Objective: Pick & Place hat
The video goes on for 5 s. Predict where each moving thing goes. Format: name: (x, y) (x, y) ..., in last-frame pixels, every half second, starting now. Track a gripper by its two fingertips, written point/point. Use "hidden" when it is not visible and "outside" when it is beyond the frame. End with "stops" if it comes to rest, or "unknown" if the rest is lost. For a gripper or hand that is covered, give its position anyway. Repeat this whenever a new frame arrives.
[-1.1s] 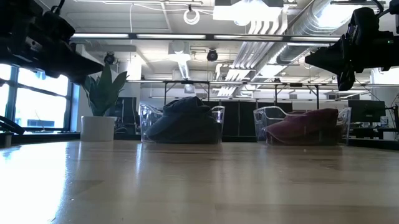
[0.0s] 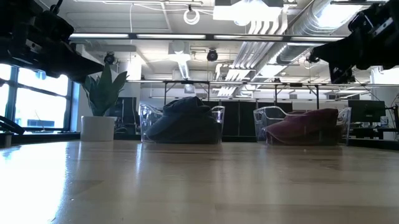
robot's right gripper: (312, 54)/(312, 55) (320, 52)/(320, 52) stops

